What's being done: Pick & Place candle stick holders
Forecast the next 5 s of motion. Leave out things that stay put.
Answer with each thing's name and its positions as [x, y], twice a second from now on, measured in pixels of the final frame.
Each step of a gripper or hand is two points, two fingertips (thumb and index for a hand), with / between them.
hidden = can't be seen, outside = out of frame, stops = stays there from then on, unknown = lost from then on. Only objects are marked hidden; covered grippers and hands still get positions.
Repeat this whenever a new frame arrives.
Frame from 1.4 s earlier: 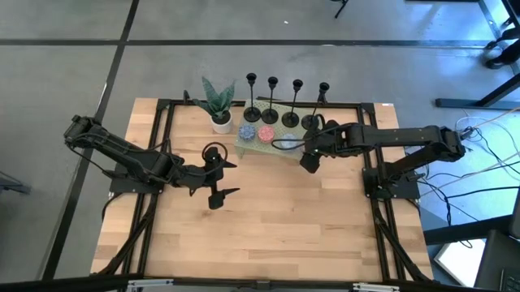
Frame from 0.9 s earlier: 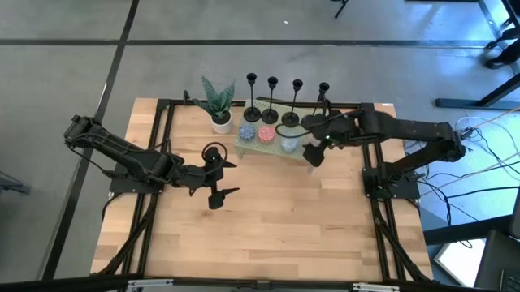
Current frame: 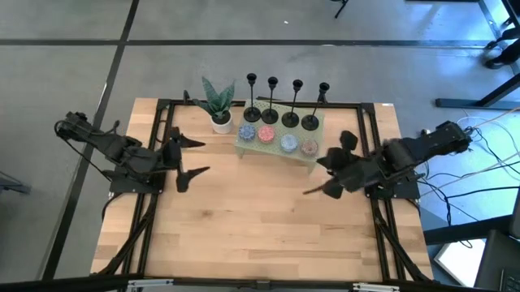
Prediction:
robot's left gripper: [207, 145]/[211, 167] [204, 153]/[208, 172] [210, 163]/[211, 177] [200, 156]/[200, 159] [198, 158]/[198, 160] [201, 154]/[201, 156] [203, 151]/[203, 153] [205, 146]/[205, 148] [205, 142]/[205, 144] [207, 144]/[208, 146] [209, 151]/[209, 153]
robot's right gripper: [316, 160]/[317, 160] [325, 168]/[325, 167] [330, 166]/[330, 166] [331, 165]/[331, 164] [335, 170]/[335, 169] [339, 176]/[339, 175] [336, 178]/[336, 177] [330, 173]/[330, 172] [328, 170]/[328, 169] stops

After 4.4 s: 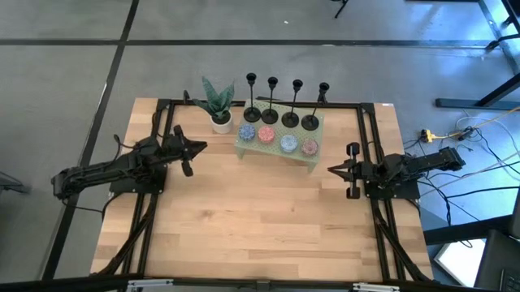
human hand: outside outside outside outside outside outside outside [466, 97]/[471, 103] [408, 49]/[411, 54] [375, 39]/[378, 45] [364, 37]/[367, 42]

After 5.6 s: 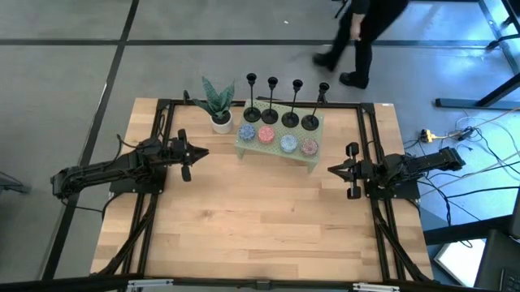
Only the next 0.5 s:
human hand: [351, 34]/[355, 40] [291, 16]/[294, 21]

